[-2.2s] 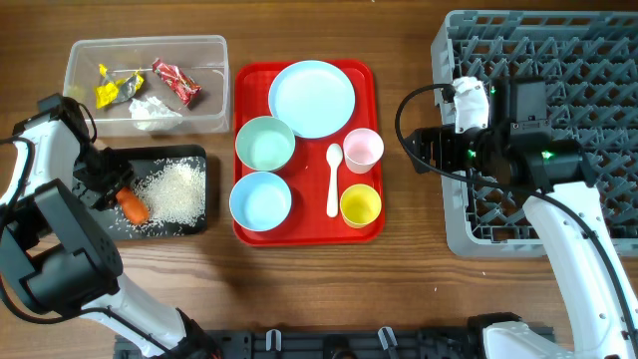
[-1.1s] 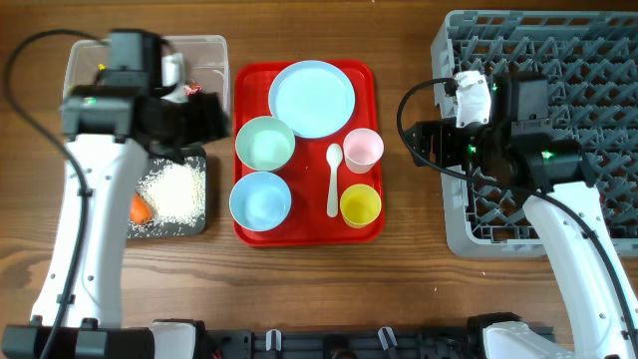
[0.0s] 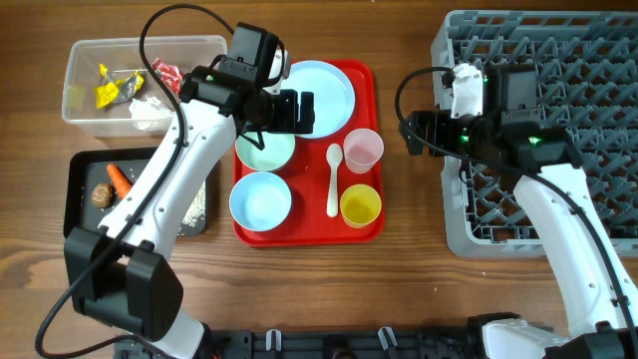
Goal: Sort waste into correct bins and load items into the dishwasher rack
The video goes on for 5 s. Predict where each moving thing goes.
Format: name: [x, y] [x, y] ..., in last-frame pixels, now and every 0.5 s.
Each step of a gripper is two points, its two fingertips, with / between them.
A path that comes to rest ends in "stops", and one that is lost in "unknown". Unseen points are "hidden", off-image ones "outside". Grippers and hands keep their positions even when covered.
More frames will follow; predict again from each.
green bowl: [265, 144] [265, 144] [265, 144] [265, 144] [265, 144] [265, 144] [265, 145] [274, 130] [288, 106] hidden [526, 12]
robot's left gripper: [265, 118]/[313, 119] [266, 112]/[313, 112] [197, 103]/[240, 88] [156, 99]/[203, 84] [133, 137]/[187, 119] stops
robot's right gripper: [401, 127]/[445, 124] [390, 119]/[433, 114] [306, 119]/[342, 105] [273, 128]/[301, 128] [268, 116]/[304, 112] [277, 143]/[304, 141] [286, 145]/[295, 144] [293, 139]/[294, 139] [379, 46]/[379, 46] outside [522, 8]/[522, 7]

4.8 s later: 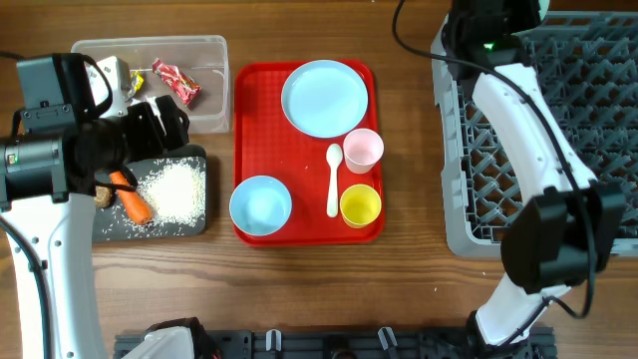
green bowl: [528, 6] [522, 20] [515, 34] [507, 43] [479, 61] [475, 67] [475, 67] [475, 67] [475, 67] [475, 67] hidden
blue bowl: [260, 205] [260, 205] [260, 205] [260, 205] [260, 205] [260, 205] [260, 205] [260, 205] [261, 202] [318, 168] [462, 96]
robot's right gripper: outside [527, 24]/[527, 24] [519, 25]/[519, 25] [504, 30]/[504, 30] [453, 54]/[480, 26] [404, 47]/[441, 22] [296, 132]/[340, 114] [278, 198]/[308, 194] [294, 196]/[297, 196] [321, 163]/[321, 163] [506, 100]/[506, 100]

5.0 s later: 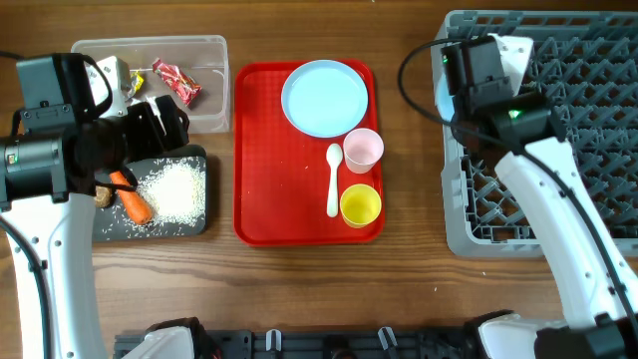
blue bowl: [462, 96] [510, 107] [531, 109] [503, 101] [506, 104] [502, 121] [493, 141] [486, 158] stops
robot's right gripper: [506, 100]/[506, 100] [550, 115]/[551, 115] [544, 105]/[545, 105] [512, 101]/[512, 101] [513, 110]/[513, 110] [535, 114]/[535, 114] [495, 144]/[531, 131] [460, 153]/[509, 134] [447, 104]/[508, 101] [413, 110]/[470, 106] [379, 118]/[428, 112]

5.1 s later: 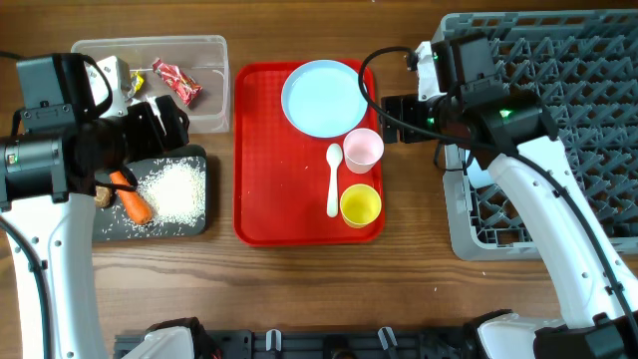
light blue plate: [324, 99] [324, 99] [324, 99] [324, 99] [326, 100] [329, 103] [330, 107] [330, 107] [330, 107] [329, 108] [310, 122]
pink cup: [363, 151] [363, 151] [363, 151] [363, 151] [363, 151] [363, 151] [363, 151] [363, 151] [363, 152] [364, 161] [366, 171]
robot's right gripper: [378, 117]/[426, 111] [371, 127]/[410, 126] [363, 71]/[399, 70] [347, 81]/[368, 81] [345, 104]/[363, 104] [358, 108]/[359, 108] [359, 94]/[359, 94] [356, 97]/[378, 98] [345, 131]/[363, 131] [348, 137]/[361, 137] [349, 118]/[350, 118]

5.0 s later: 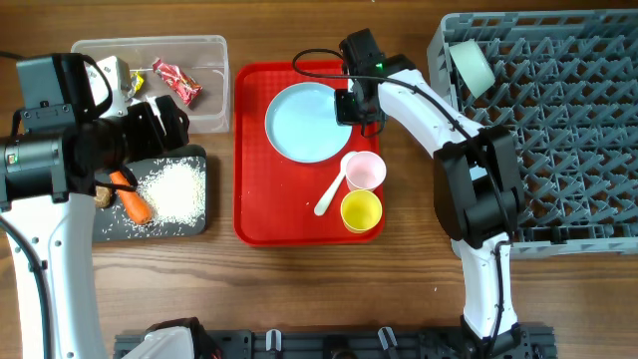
light blue plate: [309, 123] [366, 98] [495, 46] [566, 22] [547, 38] [528, 55] stops
robot's left gripper: [132, 138]/[186, 120] [132, 138]/[186, 119] [132, 138]/[186, 119] [132, 138]/[186, 119] [132, 138]/[186, 119] [132, 138]/[186, 119] [132, 138]/[186, 119] [132, 138]/[186, 120] [131, 134]/[185, 115] [213, 87]/[258, 76] [336, 154]/[370, 157]
robot's right gripper: [350, 117]/[350, 117] [360, 82]/[360, 82] outside [624, 22]/[624, 22] [592, 33]/[593, 33] [531, 37]/[571, 27] [500, 35]/[561, 29] [392, 117]/[430, 114] [376, 150]/[407, 147] [401, 139]/[442, 131] [449, 135]/[497, 137]

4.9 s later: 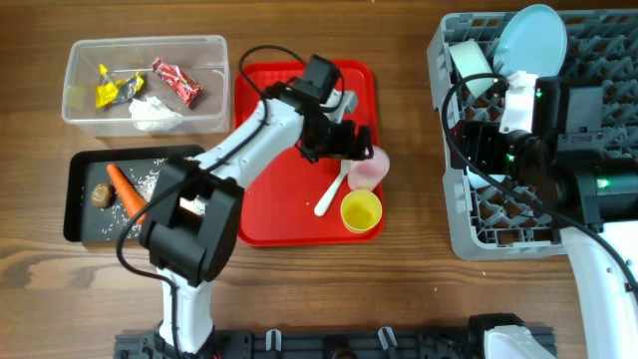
pink cup: [368, 169] [359, 156] [319, 112] [322, 103] [326, 102] [330, 101] [334, 100] [333, 97] [332, 94] [331, 90] [332, 76]
robot's left gripper: [334, 153]/[372, 155] [346, 156]/[346, 156] [305, 117]/[305, 117] [313, 105]/[313, 105] [328, 109]/[328, 109] [328, 104]/[328, 104] [326, 100]/[326, 100] [328, 101]/[328, 101] [323, 99]/[323, 99] [324, 100]/[325, 100] [329, 103]/[329, 103]
robot's right gripper: [448, 135]/[497, 137] [448, 135]/[497, 137] [390, 125]/[423, 117] [356, 131]/[353, 103] [331, 120]/[334, 101] [330, 121]/[334, 103] [325, 121]/[329, 104] [324, 115]/[329, 100] [327, 113]/[332, 93] [329, 108]/[332, 91] [348, 89]/[353, 78]

